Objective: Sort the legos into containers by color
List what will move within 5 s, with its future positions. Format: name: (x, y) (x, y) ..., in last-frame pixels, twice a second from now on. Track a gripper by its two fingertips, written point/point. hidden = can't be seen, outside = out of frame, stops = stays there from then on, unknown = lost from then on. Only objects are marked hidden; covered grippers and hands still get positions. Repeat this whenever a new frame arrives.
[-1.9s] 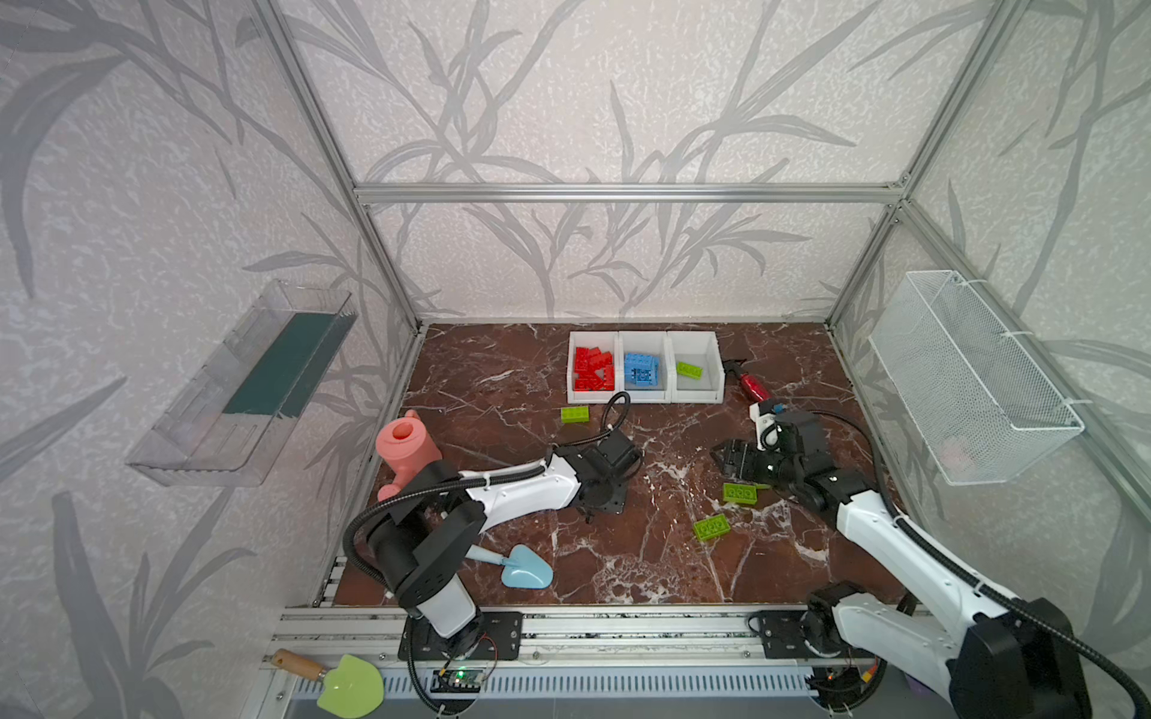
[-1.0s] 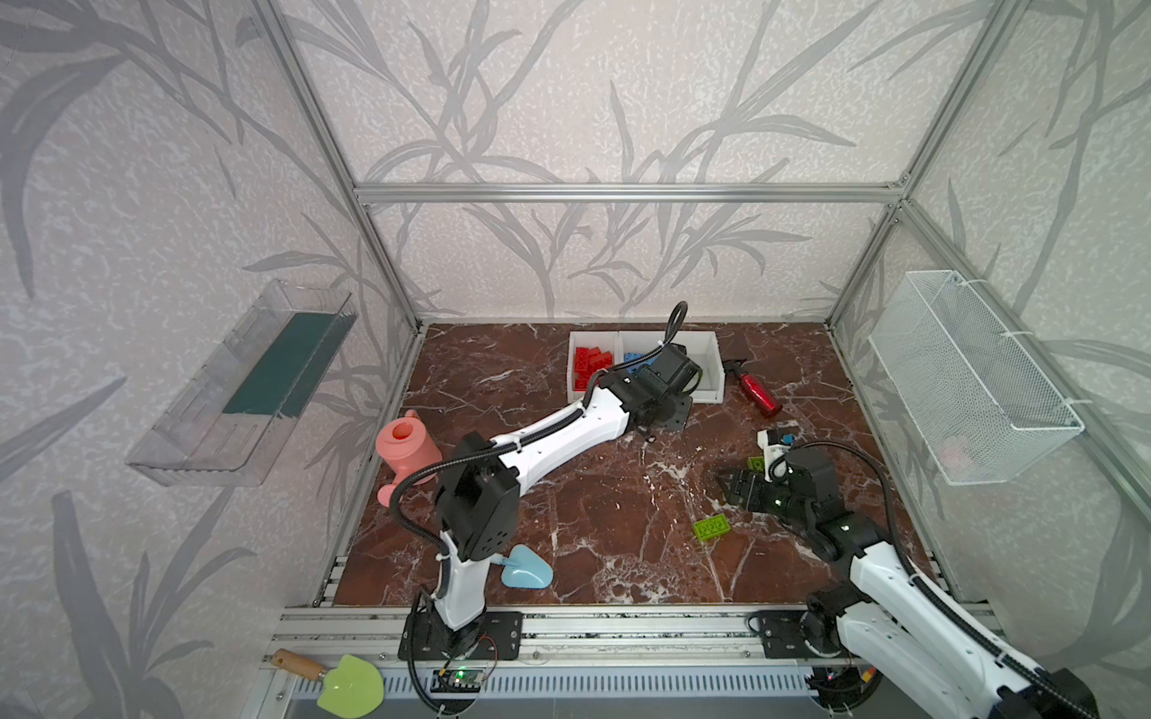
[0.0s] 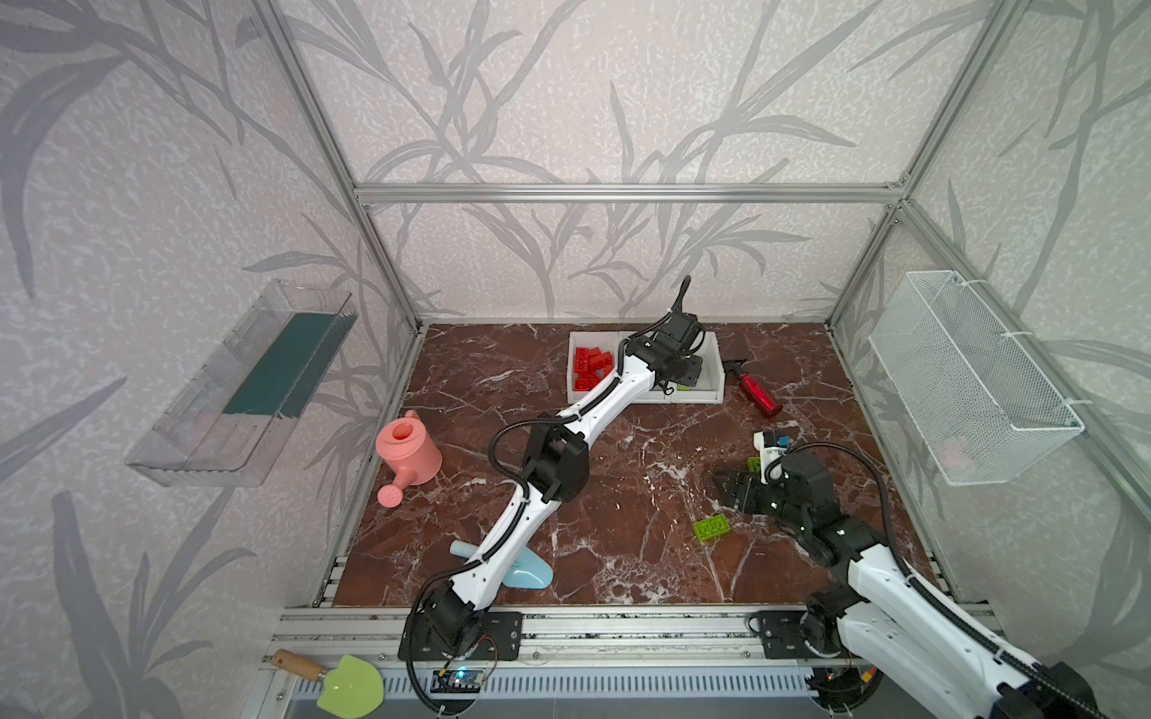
green lego brick: hidden hidden hidden hidden (739, 493) (739, 493) hidden hidden hidden hidden (695, 380)
robot's left gripper: (682, 368)/(696, 372) (683, 361)/(708, 368) (649, 348)/(681, 354) (582, 418)/(623, 420) (541, 467)/(584, 465) (538, 496)/(578, 492) (541, 493)/(581, 489) stops
robot's right gripper: (713, 476)/(740, 478) (712, 475)/(740, 477) (713, 479)/(745, 482) (721, 489)/(758, 495) (733, 494)/(777, 502) (728, 490)/(772, 498) (717, 486)/(758, 494) (712, 485)/(745, 489) (712, 489)/(741, 492) (691, 444)/(719, 445) (682, 372)/(707, 376)

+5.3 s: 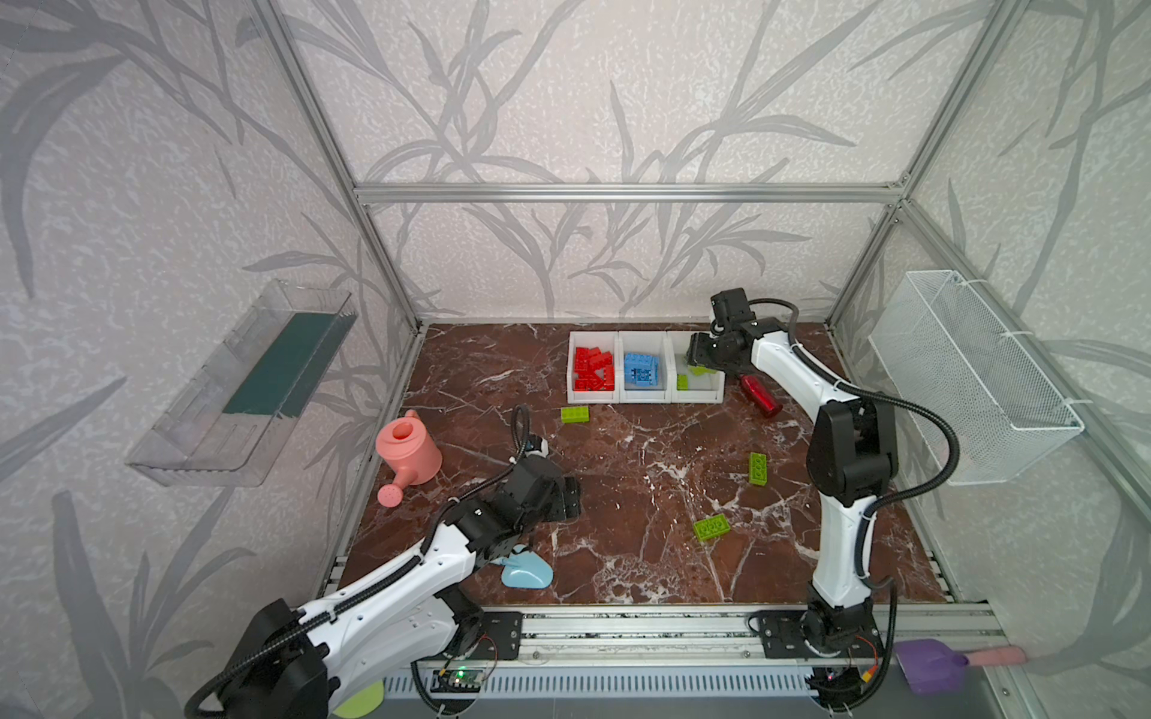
green lego brick: (712, 527) (712, 527) (712, 527) (712, 527) (713, 527) (716, 528) (716, 524) (719, 503) (707, 407) hidden (691, 377)
robot's left gripper: (541, 492)/(580, 488) (541, 493)/(580, 489) (549, 491)/(588, 490) (614, 491)/(648, 510) (678, 516)/(699, 544) (704, 525)/(717, 548) (705, 530)/(712, 542) (703, 498)/(711, 511) (690, 413)/(700, 423) (704, 373)/(715, 380) (693, 354)/(704, 358)
robot's right gripper: (686, 356)/(710, 362) (679, 348)/(702, 353) (673, 348)/(702, 354) (688, 358)/(718, 366) (723, 358)/(752, 370) (741, 355)/(771, 368) (748, 358)/(777, 371) (751, 403)/(781, 415) (747, 445)/(776, 459) (745, 451)/(774, 464) (745, 454)/(774, 466)

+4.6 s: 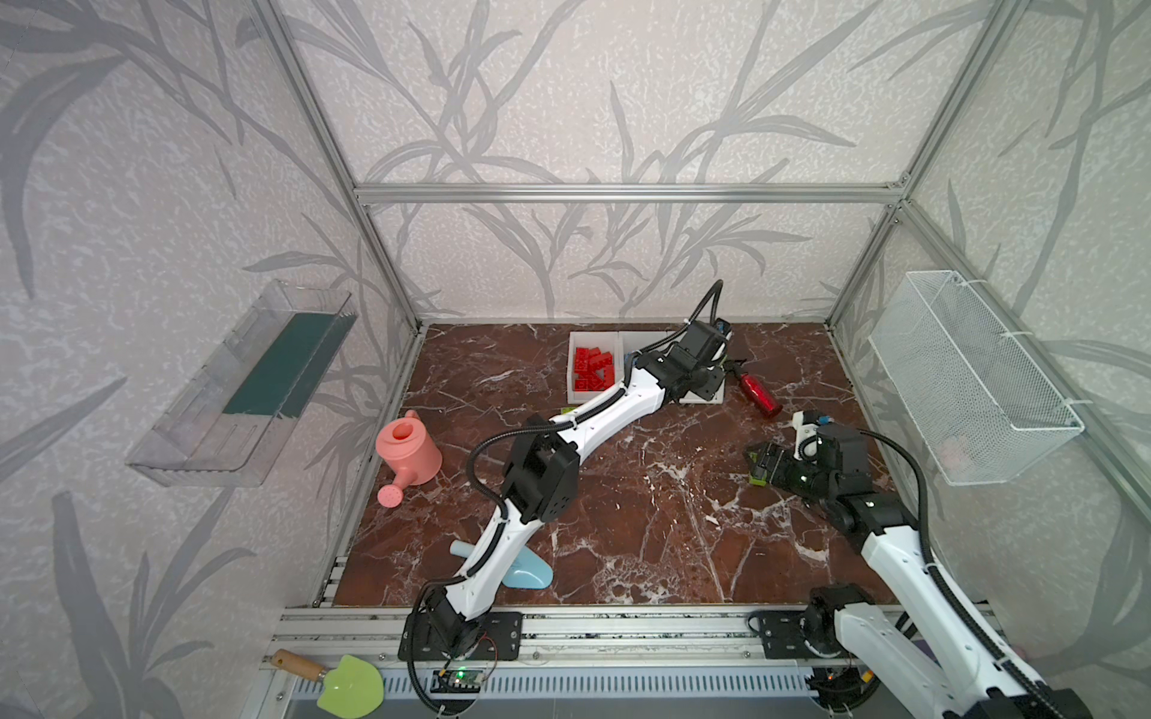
green lego brick: (757, 467) (757, 467) (757, 467) (757, 467) (757, 467) hidden hidden hidden (721, 413) hidden hidden
robot's left gripper: (702, 367)/(713, 373) (691, 357)/(701, 360) (685, 355)/(707, 361) (678, 355)/(705, 362) (644, 395)/(680, 403) (595, 435)/(633, 441) (581, 458)/(618, 463) (573, 462)/(610, 467) (556, 468)/(593, 469) (544, 474)/(582, 474) (539, 478)/(577, 478)
robot's right gripper: (745, 451)/(774, 463) (744, 454)/(773, 466) (741, 458)/(772, 470) (746, 464)/(780, 477) (748, 467)/(784, 480) (744, 476)/(776, 487) (736, 473)/(761, 478) (741, 476)/(754, 478) (720, 445)/(733, 446) (695, 385)/(707, 385) (686, 364)/(697, 364)

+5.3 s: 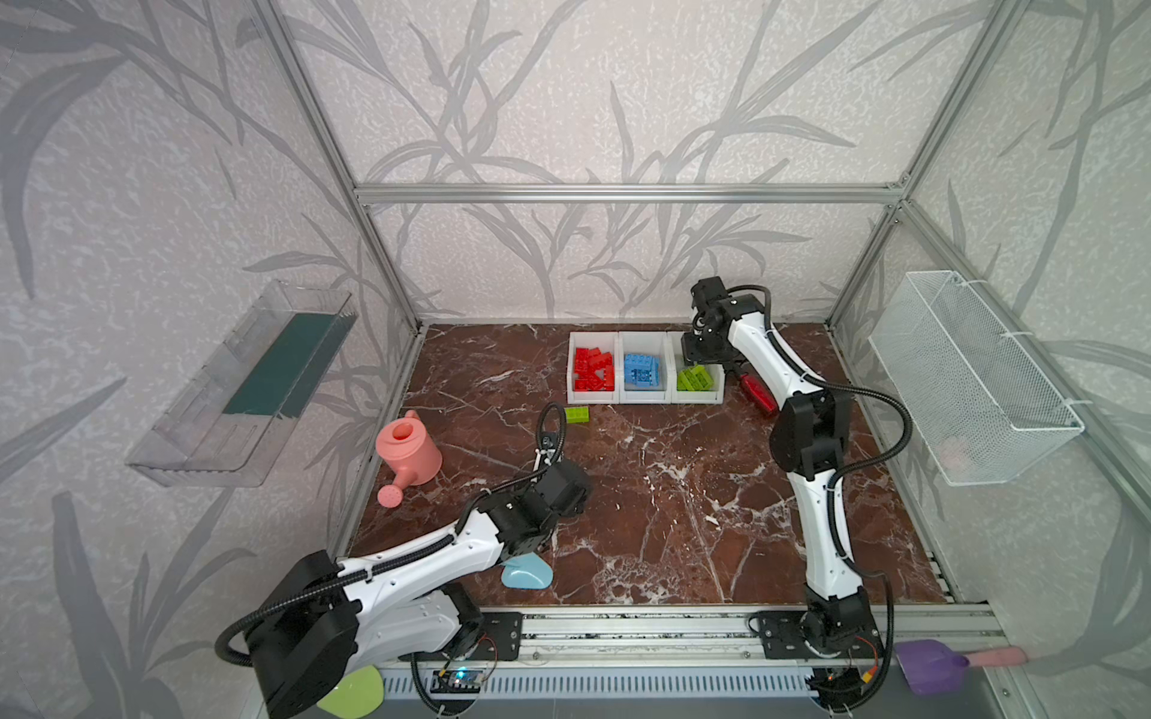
robot's left gripper: (538, 479)/(576, 480) (536, 468)/(581, 465) (541, 442)/(586, 437) (548, 429)/(589, 426) (555, 421)/(591, 419) (565, 418)/(592, 417) (567, 419)/(591, 417) (580, 394)/(606, 393) (644, 353)/(669, 355) (679, 348)/(701, 351) (679, 347)/(706, 349)
robot's right gripper: (683, 361)/(704, 360) (690, 379)/(721, 378) (709, 416)/(745, 420) (703, 449)/(733, 454) stops

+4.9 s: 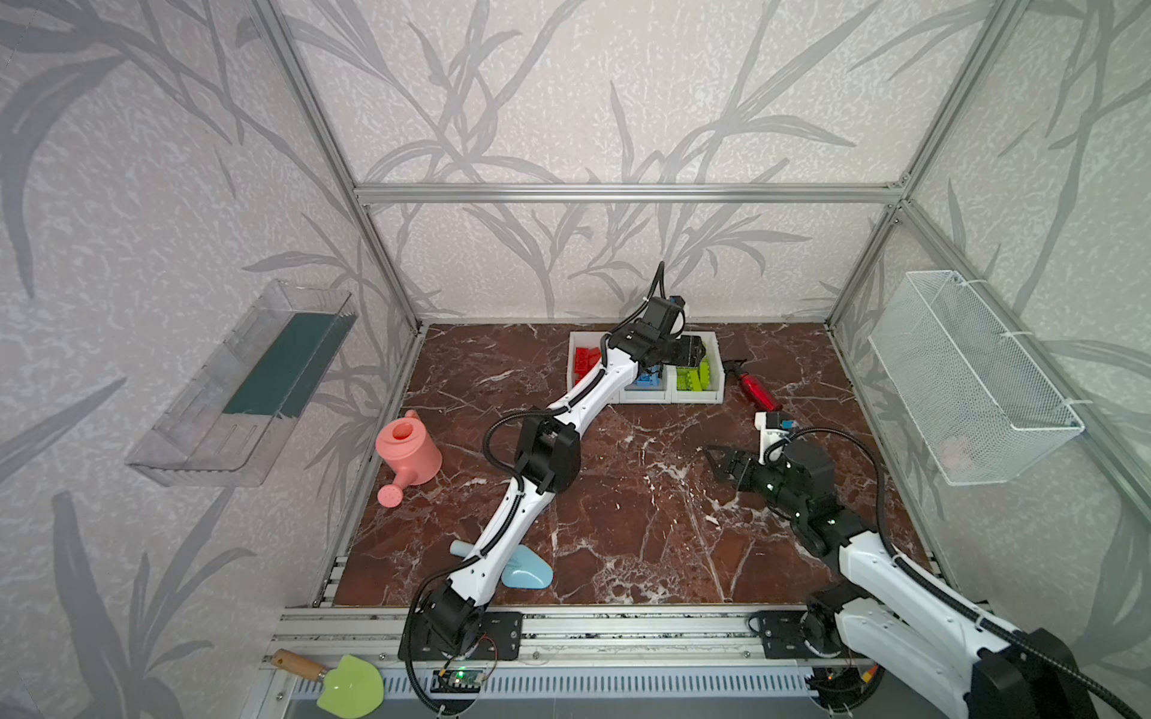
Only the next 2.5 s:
robot's left gripper: (681, 350)/(705, 351) (676, 344)/(705, 346) (612, 353)/(648, 355) (449, 439)/(494, 429) stops
robot's right gripper: (705, 448)/(732, 452) (710, 446)/(740, 450) (741, 436)/(784, 438) (745, 445)/(792, 442) (756, 435)/(801, 437) (744, 430)/(787, 428)

